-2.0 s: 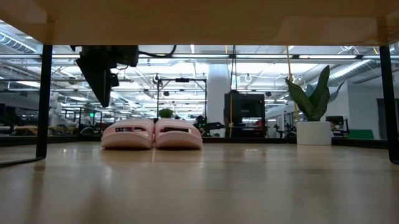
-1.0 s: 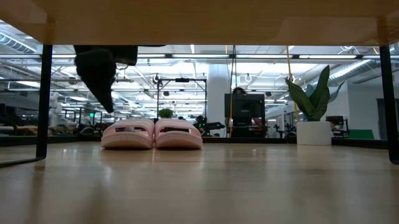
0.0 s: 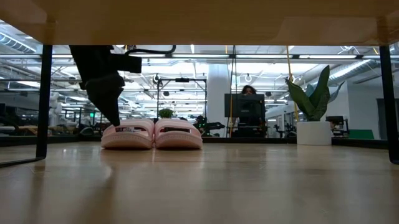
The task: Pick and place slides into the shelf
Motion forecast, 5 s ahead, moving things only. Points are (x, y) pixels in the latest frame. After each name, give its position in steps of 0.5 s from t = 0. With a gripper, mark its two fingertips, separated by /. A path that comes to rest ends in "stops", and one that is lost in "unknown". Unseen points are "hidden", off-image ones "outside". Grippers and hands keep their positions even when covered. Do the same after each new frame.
left gripper: (116, 127)/(119, 125) (115, 131)/(119, 129) (114, 134)/(119, 133) (112, 134)/(117, 133) (110, 135)/(116, 133) (122, 130)/(126, 128) (125, 130)/(128, 128) (126, 128)/(129, 126) (127, 125)/(130, 124) (124, 128)/(126, 126) (115, 133)/(119, 130)

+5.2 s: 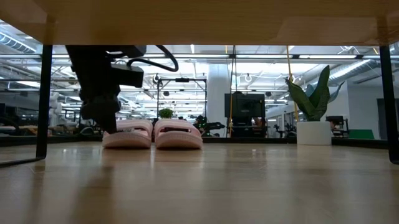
pink slide sandal: (128, 134) (128, 134) (130, 134) (130, 134) (131, 134) (131, 132) (129, 116) (127, 86) (133, 51) (160, 34) hidden
left gripper: (112, 135)/(117, 132) (117, 131)/(122, 129) (119, 131)/(123, 129) (124, 134)/(128, 132) (128, 136)/(132, 134) (128, 131)/(131, 128) (123, 102)/(127, 101) (118, 76)/(122, 75) outside outside outside

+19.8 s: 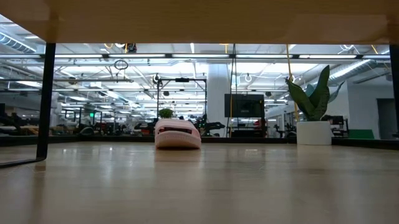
wooden shelf with black legs: (212, 29) (218, 31) (223, 33) stops

